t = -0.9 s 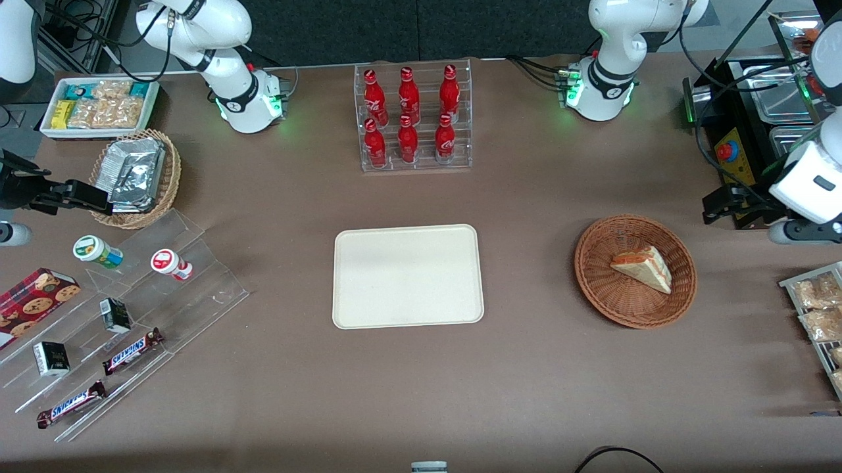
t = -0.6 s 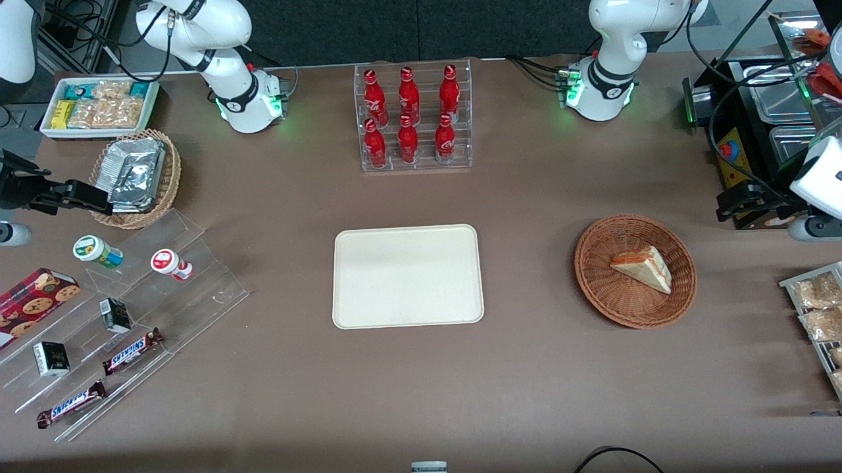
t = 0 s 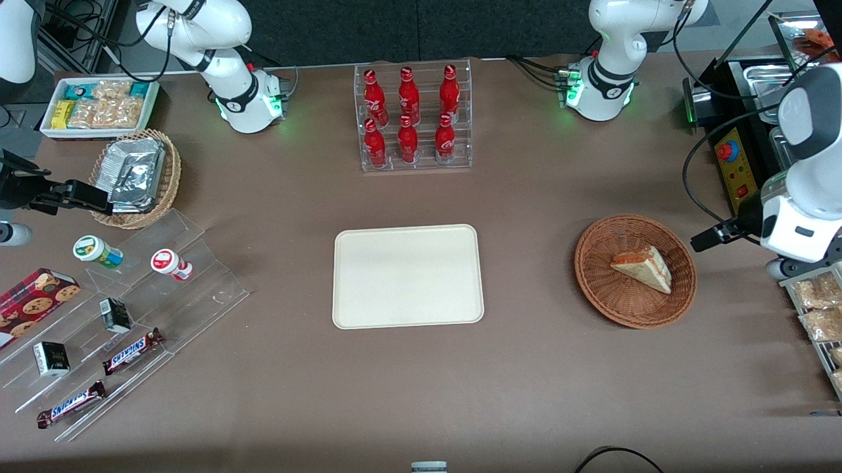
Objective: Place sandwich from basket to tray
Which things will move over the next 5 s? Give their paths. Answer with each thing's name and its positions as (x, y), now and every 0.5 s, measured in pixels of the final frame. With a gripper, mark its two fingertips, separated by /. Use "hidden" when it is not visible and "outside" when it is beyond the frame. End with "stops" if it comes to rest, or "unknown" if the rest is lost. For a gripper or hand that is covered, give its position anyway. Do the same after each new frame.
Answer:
triangular sandwich: (645, 268) (645, 268) (645, 268) (645, 268) (645, 268) (645, 268) (645, 268) (645, 268) (646, 267) (647, 266) (623, 261)
gripper: (697, 245)/(739, 229) (687, 264)/(712, 234) (667, 269)/(683, 238) (664, 267)/(676, 235) (657, 271)/(667, 239) (651, 273)/(661, 241) (647, 273)/(657, 242) (642, 273)/(653, 242) (643, 269)/(649, 251) (644, 265)/(647, 259) (648, 247)/(652, 242)

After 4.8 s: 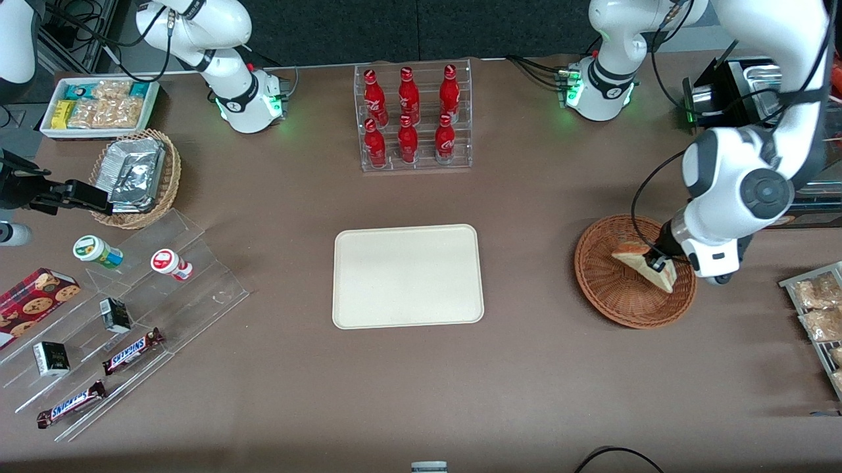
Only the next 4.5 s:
triangular sandwich: (647, 265) (589, 256) (525, 253) (452, 262) (430, 267) (421, 270) stops
gripper: (648, 256)/(651, 251) (606, 237)/(611, 233) (516, 230)/(522, 228) (445, 240)/(451, 240) (421, 248)/(427, 248) (417, 253)/(427, 252) (421, 264)/(458, 256) (519, 258)/(563, 240) (621, 233)/(672, 221) (704, 179)/(759, 175)

